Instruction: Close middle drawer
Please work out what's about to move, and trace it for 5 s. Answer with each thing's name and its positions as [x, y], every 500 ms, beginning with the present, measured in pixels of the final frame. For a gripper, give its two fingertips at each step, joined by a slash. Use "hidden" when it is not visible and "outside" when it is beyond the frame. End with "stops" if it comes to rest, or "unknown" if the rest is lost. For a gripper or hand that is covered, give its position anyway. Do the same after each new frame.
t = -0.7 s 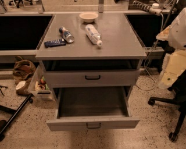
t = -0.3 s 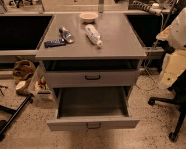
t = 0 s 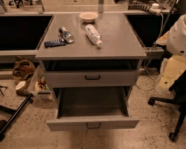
robot gripper: [156, 42]/[159, 91] [153, 63]/[155, 108] [149, 76]/[151, 121] [145, 86]/[147, 132] [143, 97]/[144, 141] [142, 108]/[141, 148] [139, 118]/[138, 148] [135, 124]/[135, 148] [129, 126]/[130, 148] [122, 127]/[124, 148] [115, 127]/[116, 148]

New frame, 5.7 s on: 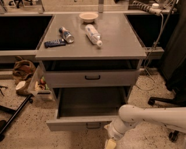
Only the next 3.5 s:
gray drawer with black handle: [93, 109] [93, 107] [93, 103] [93, 99] [92, 94] stops
robot gripper: [105, 127]/[106, 148] [102, 124]/[102, 148] [101, 119]/[101, 145] [102, 115]/[101, 139] [103, 110]/[101, 133] [101, 105]/[98, 127] [100, 100]/[96, 120] [99, 97]/[95, 116]

